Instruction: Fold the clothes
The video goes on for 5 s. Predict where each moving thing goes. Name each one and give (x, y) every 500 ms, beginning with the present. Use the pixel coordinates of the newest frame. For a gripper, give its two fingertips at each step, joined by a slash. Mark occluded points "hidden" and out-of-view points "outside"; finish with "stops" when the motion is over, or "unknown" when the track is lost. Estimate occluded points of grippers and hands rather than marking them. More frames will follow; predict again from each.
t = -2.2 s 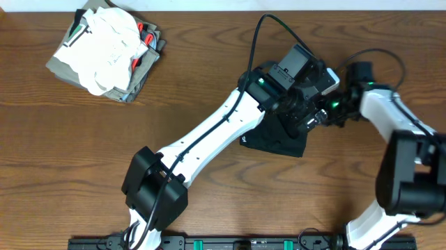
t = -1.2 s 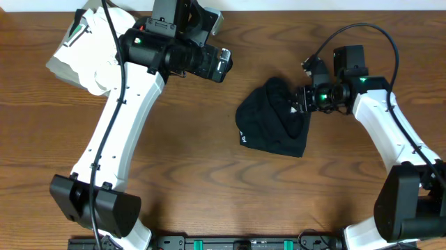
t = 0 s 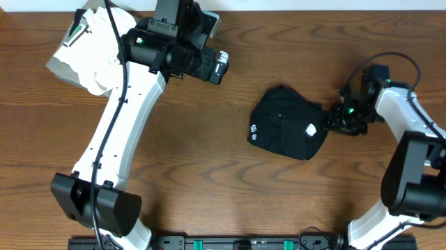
black folded shirt: (289, 123) (289, 123) (289, 123) (290, 123) (294, 123) (297, 123) stops
robot's left gripper: (195, 53)/(227, 67) (191, 52)/(224, 66) (189, 54)/(222, 68) (189, 55)/(222, 68) (189, 67)/(221, 80) (213, 100)/(238, 116) (256, 125)/(263, 133) (256, 131)/(267, 150) (263, 130)/(268, 145) (266, 137)/(266, 137) (260, 144)/(261, 144)
robot's right gripper: (323, 126)/(334, 129) (303, 107)/(318, 109) (295, 113)/(314, 117) (309, 121)/(309, 121) (320, 118)/(325, 119) (306, 97)/(319, 98) (302, 93)/(306, 93) (298, 94)/(305, 94) (297, 90)/(305, 90) (297, 89)/(302, 89) (291, 102)/(295, 102)

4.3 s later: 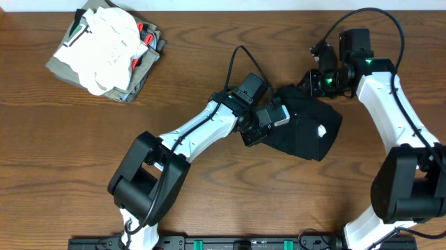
black folded shirt: (300, 123) (300, 124) (300, 125) (299, 125) (298, 126) (298, 126) (298, 125) (269, 106) (245, 100) stops
robot's left gripper: (267, 135)/(267, 136) (263, 141)/(263, 141) (249, 141)/(252, 149) (229, 124)/(238, 139) (203, 101)/(226, 113) (190, 94)/(214, 99) (182, 93)/(207, 96) (161, 87)/(187, 89) (127, 80)/(156, 78) (183, 71)/(212, 74) (244, 83)/(271, 88)
robot's right gripper: (298, 87)/(304, 87) (294, 95)/(298, 95) (290, 102)/(293, 102) (303, 88)/(315, 91) (313, 96)/(327, 98) (299, 117)/(300, 117) (297, 123)/(297, 123) (264, 105)/(265, 105) (232, 77)/(234, 77) (290, 34)/(312, 37) (337, 47)/(360, 56)

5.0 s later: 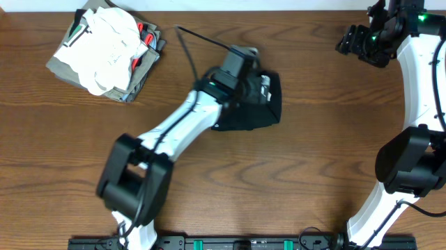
black folded shirt: (245, 100) (235, 98) (224, 97) (220, 96) (220, 96) (219, 95) (213, 87) (204, 75) (160, 35) (101, 19) (77, 12)
robot's left gripper: (244, 83)/(271, 88) (230, 103)/(257, 112) (192, 95)/(219, 105) (210, 82)/(234, 103) (239, 101)/(252, 130) (233, 98)/(247, 123) (229, 98)/(230, 99) (213, 80)/(214, 81) (153, 23)/(155, 25) outside outside

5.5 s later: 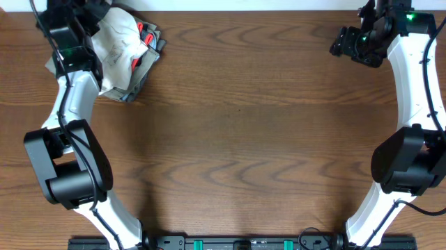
black folded shirt: (76, 15) (93, 26) (102, 33) (101, 33) (102, 34) (104, 36) stops
robot's left gripper: outside (92, 15)/(94, 16) (113, 30)/(143, 47) outside (61, 17)/(93, 6) (77, 32)/(107, 24) (66, 23)/(101, 14) (44, 29)/(89, 19) (49, 37)/(92, 28) stops
robot's right gripper: (331, 49)/(355, 57) (332, 49)/(355, 57) (332, 47)/(356, 56) (331, 48)/(356, 56) (331, 54)/(355, 63) (324, 54)/(348, 62) (321, 40)/(353, 48) (317, 15)/(354, 14) (308, 1)/outside (301, 21)/(344, 9) (320, 93)/(360, 85)

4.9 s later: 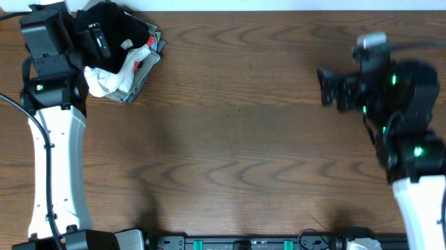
robot's left gripper: (49, 38)/(93, 29) (49, 38)/(93, 29) (49, 38)/(93, 29) (49, 38)/(93, 29) (49, 38)/(93, 29) (49, 38)/(93, 29) (67, 53)/(110, 47) (100, 94)/(143, 95) (112, 128)/(152, 129) (120, 139)/(157, 140) (120, 140)/(157, 141)
robot's right gripper: (320, 76)/(361, 66) (313, 133)/(349, 125) (311, 146)/(346, 140) (314, 143)/(350, 136) stops

